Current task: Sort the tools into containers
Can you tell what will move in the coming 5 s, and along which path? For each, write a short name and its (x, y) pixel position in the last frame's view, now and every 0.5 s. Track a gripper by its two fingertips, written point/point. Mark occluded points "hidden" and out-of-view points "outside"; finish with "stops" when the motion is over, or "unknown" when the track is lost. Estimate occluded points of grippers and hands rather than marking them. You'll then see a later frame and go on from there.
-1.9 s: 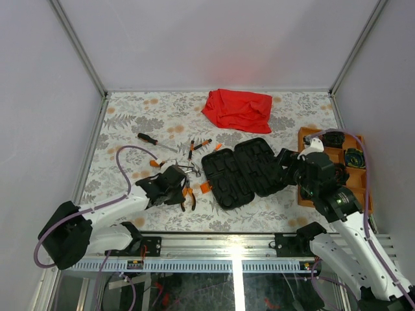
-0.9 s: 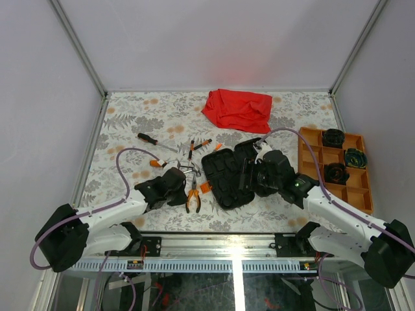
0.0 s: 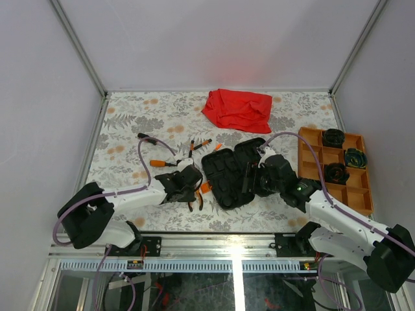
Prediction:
orange-handled pliers: (195, 193) (197, 190) (203, 185) (210, 184) (215, 183) (224, 175) (222, 176) stops
robot's left gripper: (189, 197)/(192, 197) (191, 196)/(193, 196) (198, 189)/(199, 189) (205, 187)/(207, 187) (208, 187)/(209, 187) (210, 180)/(222, 180) (193, 186)/(204, 183) (199, 188)/(207, 186) (202, 187)/(210, 185) (201, 185)/(209, 183) (204, 183)/(212, 181)
robot's right gripper: (232, 185)/(246, 185) (233, 188)/(246, 187) (219, 184)/(230, 182) (214, 187)/(222, 185) (214, 186)/(217, 186) (227, 181)/(230, 180) (232, 182)/(234, 180) (225, 180)/(227, 179) (223, 179)/(226, 178) (224, 180)/(230, 178) (227, 177)/(231, 175)

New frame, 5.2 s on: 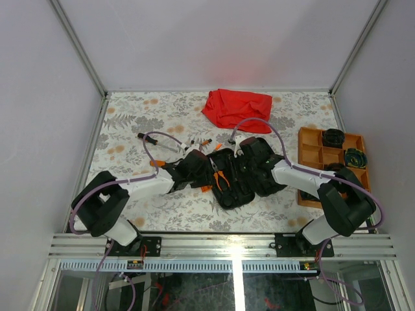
robot's left gripper: (206, 182)/(214, 180) (206, 181)/(211, 180) (203, 183)/(208, 183) (201, 185)/(208, 184) (203, 185)/(207, 184) (204, 185)/(206, 185) (204, 185)/(206, 185) (204, 185)/(207, 185) (197, 173)/(205, 171) (174, 158)/(187, 155) (160, 159)/(174, 156)
robot's right gripper: (227, 177)/(231, 175) (230, 175)/(234, 174) (226, 173)/(232, 172) (223, 175)/(228, 174) (219, 179)/(222, 179) (218, 180)/(219, 179) (217, 178)/(217, 178) (217, 178)/(217, 178) (218, 176)/(224, 174) (239, 176)/(250, 174) (245, 177)/(258, 176)

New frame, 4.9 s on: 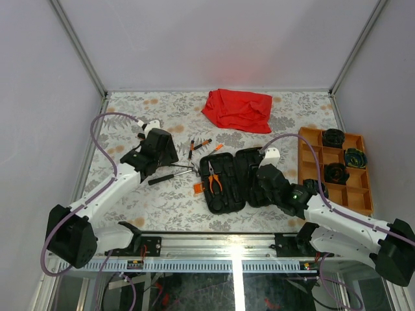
black-handled claw hammer: (176, 175) (176, 175) (176, 175) (176, 175) (177, 181) (183, 186) (185, 182) (187, 177) (185, 174) (185, 174) (199, 175)
robot's left gripper: (161, 158)/(174, 155) (164, 166)/(177, 164) (170, 170)/(183, 169) (173, 172)/(185, 173) (180, 175)/(185, 175) (185, 179)/(187, 179) (188, 173)/(190, 173) (189, 172)/(191, 172) (185, 165)/(186, 165) (188, 167)/(189, 166) (203, 168)/(204, 168)
robot's right gripper: (245, 176)/(257, 175) (242, 183)/(254, 180) (241, 184)/(253, 181) (240, 187)/(252, 184) (239, 188)/(251, 185) (239, 189)/(251, 186) (238, 189)/(250, 186) (238, 188)/(250, 185) (238, 188)/(250, 185) (232, 175)/(244, 175) (222, 166)/(233, 173)

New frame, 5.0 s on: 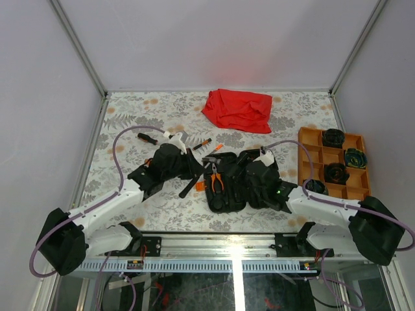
black-handled claw hammer: (200, 176) (205, 182) (213, 187) (225, 193) (235, 195) (236, 193) (227, 186) (222, 183) (219, 173) (209, 162) (201, 157)
robot's left gripper: (204, 169)/(205, 169) (212, 176)/(214, 176) (214, 177)/(218, 177) (211, 169)/(219, 171) (212, 162)/(221, 165) (221, 164)/(227, 172) (227, 165)/(230, 174) (233, 171)/(233, 172) (230, 165)/(231, 166) (209, 147)/(210, 147) (200, 144)/(201, 144)
robot's right gripper: (222, 166)/(232, 173) (216, 161)/(222, 168) (217, 163)/(219, 165) (227, 163)/(230, 164) (232, 166)/(235, 165) (230, 164)/(232, 163) (224, 152)/(225, 150) (220, 150)/(221, 148) (230, 152)/(237, 144) (216, 168)/(227, 160) (197, 181)/(209, 172)

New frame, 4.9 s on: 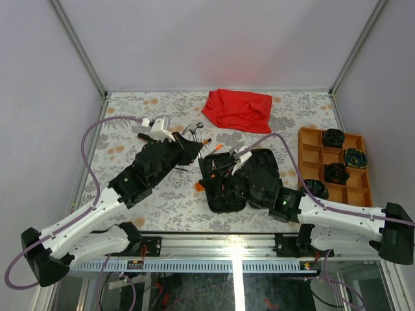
black-handled claw hammer: (201, 157) (200, 156) (220, 139) (218, 137) (207, 141) (204, 145) (207, 143) (208, 150) (211, 150) stops
robot's left gripper: (200, 144)/(201, 144) (198, 143)/(200, 142) (193, 142)/(208, 144) (199, 139)/(211, 145) (205, 134)/(210, 142) (209, 135)/(210, 136) (212, 130)/(213, 130) (208, 137)/(209, 136) (211, 138)/(220, 137) (210, 135)/(219, 137) (218, 134)/(220, 137)
robot's right gripper: (199, 180)/(211, 171) (198, 179)/(202, 177) (218, 164)/(222, 162) (219, 161)/(221, 159) (215, 170)/(215, 167) (211, 173)/(211, 170) (214, 171)/(220, 160) (210, 164)/(214, 160) (214, 163)/(216, 162) (217, 163)/(218, 162) (213, 170)/(213, 168)

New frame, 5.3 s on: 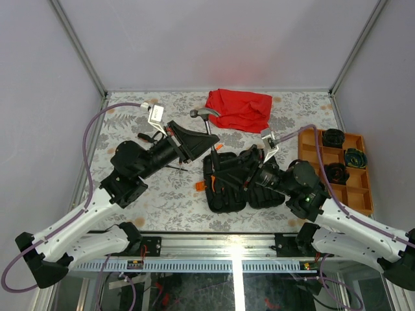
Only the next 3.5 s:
black-handled claw hammer: (212, 148) (212, 150) (213, 152) (228, 153) (230, 168) (230, 179) (229, 181) (228, 182)
robot's left gripper: (217, 135)/(218, 135) (215, 136)/(216, 136) (214, 139)/(215, 139) (203, 146)/(218, 145) (196, 159)/(211, 156) (195, 167)/(209, 164) stops
robot's right gripper: (214, 172)/(215, 165) (210, 165)/(219, 156) (213, 164)/(214, 164) (226, 165)/(228, 165) (234, 178)/(236, 178) (228, 184)/(230, 185) (226, 184)/(228, 185) (225, 186)/(227, 187)

